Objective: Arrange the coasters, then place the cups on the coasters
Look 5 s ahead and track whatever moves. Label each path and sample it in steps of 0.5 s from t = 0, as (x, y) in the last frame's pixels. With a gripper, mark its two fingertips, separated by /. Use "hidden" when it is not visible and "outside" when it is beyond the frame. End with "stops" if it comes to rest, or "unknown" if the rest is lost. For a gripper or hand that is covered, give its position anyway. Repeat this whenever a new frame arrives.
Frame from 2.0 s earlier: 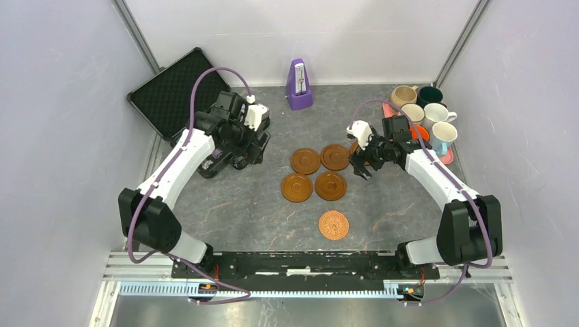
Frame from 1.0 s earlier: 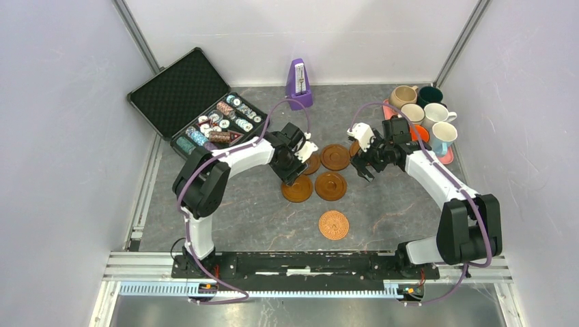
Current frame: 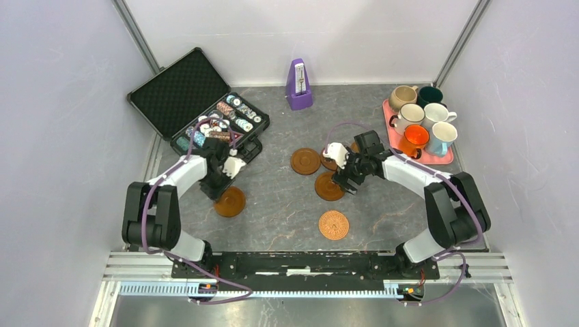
brown wooden coaster: (330, 186) (329, 188) (308, 196) (273, 202) (267, 202) stops
brown wooden coaster: (305, 161) (305, 161) (305, 161) (305, 161) (305, 161) (305, 161) (305, 161) (305, 161) (304, 164) (299, 180) (304, 197)
brown wooden coaster: (335, 157) (335, 157) (335, 157) (335, 157) (335, 157) (335, 157) (335, 157) (335, 160) (337, 168) (339, 179) (342, 189)
robot's left gripper: (214, 198)/(217, 201) (201, 192)/(210, 198) (200, 176)/(215, 184) (193, 173)/(212, 179) (198, 168)/(219, 174) (248, 146)/(264, 158) (281, 143)/(296, 154) (292, 147)/(304, 158) (296, 153)/(304, 162) (291, 169)/(295, 176) (299, 183)/(302, 191)
robot's right gripper: (341, 189)/(347, 169) (331, 188)/(336, 172) (305, 191)/(307, 179) (267, 197)/(267, 187) (262, 193)/(264, 177) (312, 147)/(319, 132) (328, 151)/(334, 138) (333, 156)/(337, 144) (336, 164)/(339, 155) (340, 174)/(343, 166) (343, 184)/(346, 176)

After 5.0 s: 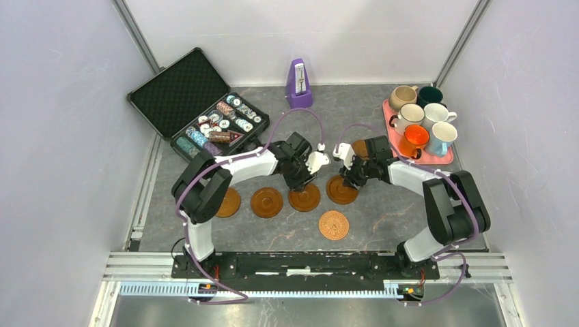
brown wooden coaster: (364, 152) (364, 152) (364, 152) (364, 152) (367, 160) (382, 179) (388, 190) (390, 196) stops
robot's left gripper: (299, 183)/(303, 191) (303, 186)/(305, 194) (299, 171)/(307, 188) (287, 160)/(298, 176) (284, 159)/(295, 174) (283, 159)/(295, 174) (281, 161)/(293, 176) (280, 162)/(292, 178) (274, 157)/(288, 173) (267, 155)/(282, 171) (263, 161)/(278, 177)
robot's right gripper: (343, 184)/(346, 176) (344, 190)/(348, 182) (346, 185)/(352, 173) (353, 160)/(361, 151) (358, 166)/(365, 160) (373, 192)/(379, 185) (382, 202)/(386, 194) (382, 210)/(387, 199) (363, 202)/(366, 188) (336, 223)/(333, 211) (339, 225)/(336, 218)

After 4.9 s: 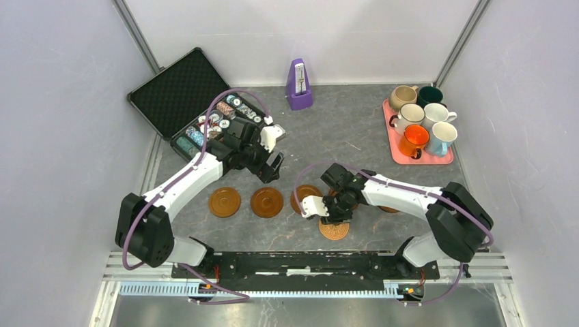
light orange woven coaster: (334, 225) (360, 229) (392, 236) (414, 234) (418, 225) (418, 225) (418, 225) (423, 216) (427, 202) stops
robot's left gripper: (263, 161)/(278, 176) (263, 161)/(279, 176) (265, 160)/(280, 176) (266, 162)/(281, 177) (266, 159)/(281, 175) (266, 159)/(281, 174) (269, 156)/(284, 171) (271, 153)/(285, 167) (270, 153)/(285, 168) (270, 147)/(286, 161) (268, 145)/(284, 159)
robot's right gripper: (335, 224)/(333, 216) (364, 228)/(361, 221) (393, 235)/(392, 228) (418, 222)/(420, 215) (416, 195)/(418, 188) (419, 186)/(422, 177) (414, 229)/(417, 221) (419, 220)/(423, 213) (424, 201)/(429, 193) (426, 195)/(432, 186) (400, 156)/(411, 143)

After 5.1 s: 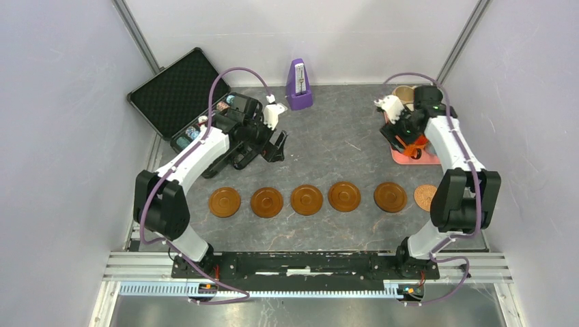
pink tray: (417, 132) (417, 132) (417, 132) (417, 132) (417, 132) (401, 129) (368, 129) (346, 135) (341, 138) stops
tan round mug: (404, 97) (404, 97) (404, 97) (404, 97) (404, 97) (384, 97) (342, 105) (317, 119) (312, 130) (313, 132) (314, 135)
dark green mug: (430, 97) (430, 97) (430, 97) (430, 97) (430, 97) (409, 94) (361, 94) (328, 101) (318, 110) (318, 113) (318, 115)
cream mug with black handle: (410, 117) (410, 117) (410, 117) (410, 117) (410, 117) (393, 116) (360, 119) (341, 127) (337, 135) (339, 137) (340, 139)
white mug: (436, 116) (436, 116) (436, 116) (436, 116) (436, 116) (417, 112) (376, 107) (349, 109) (341, 114) stops
orange mug: (413, 140) (413, 140) (413, 140) (413, 140) (413, 140) (398, 140) (375, 138) (365, 138) (365, 141) stops
light blue mug: (442, 137) (442, 137) (442, 137) (442, 137) (442, 137) (427, 132) (395, 123) (376, 119) (370, 119) stops
robot's left gripper: (267, 145)/(283, 158) (259, 140)/(276, 153) (259, 139)/(275, 152) (258, 139)/(275, 152) (257, 139)/(275, 151) (252, 136)/(270, 147) (249, 135)/(268, 144) (248, 135)/(267, 143) (248, 135)/(267, 144) (255, 133)/(271, 142) (265, 112)/(276, 127)
robot's right gripper: (392, 147)/(405, 134) (384, 133)/(396, 126) (386, 133)/(394, 129) (388, 133)/(390, 132) (387, 133)/(387, 133) (375, 134)/(375, 134) (342, 146)/(342, 146) (337, 156)/(337, 156) (340, 163)/(340, 163) (346, 167)/(346, 166) (346, 168)/(341, 155)

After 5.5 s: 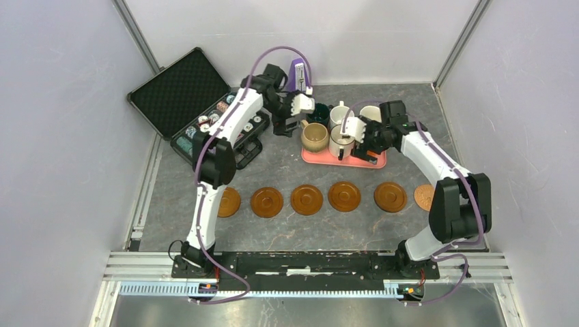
tan round mug: (315, 137) (316, 138) (317, 141) (318, 145) (318, 145) (318, 144) (314, 142) (274, 122) (229, 150) (216, 169) (223, 169)
robot's left gripper: (291, 115)/(291, 136) (303, 120)/(298, 141) (307, 123)/(302, 141) (306, 131)/(301, 147) (307, 133)/(303, 146) (305, 138)/(303, 143) (299, 140)/(298, 144) (262, 128)/(265, 131) (219, 166)/(224, 167) (209, 186)/(214, 187) (211, 183)/(215, 185)
robot's right gripper: (359, 157)/(363, 135) (365, 150)/(374, 129) (367, 154)/(376, 133) (368, 155)/(378, 134) (369, 155)/(378, 134) (370, 154)/(381, 132) (370, 150)/(382, 128) (370, 126)/(391, 107) (368, 127)/(389, 112) (369, 128)/(391, 113) (371, 131)/(392, 116)

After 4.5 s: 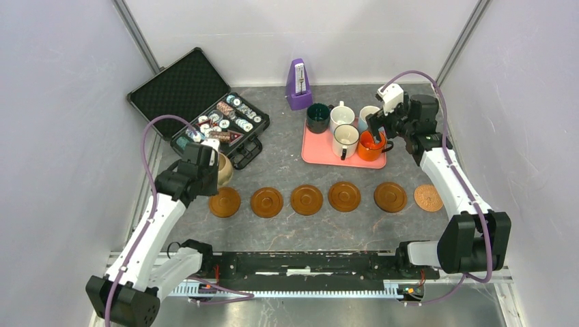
tan round mug: (216, 169) (223, 169) (215, 185) (218, 189) (220, 193) (223, 197) stops
robot's left gripper: (209, 186)/(214, 187) (211, 183)/(215, 185) (201, 198)/(205, 200) (205, 200)/(208, 203) (205, 202)/(210, 208) (201, 204)/(211, 219) (191, 197)/(197, 207) (188, 201)/(193, 209) (193, 202)/(200, 213) (195, 205)/(203, 219) (196, 204)/(207, 222)

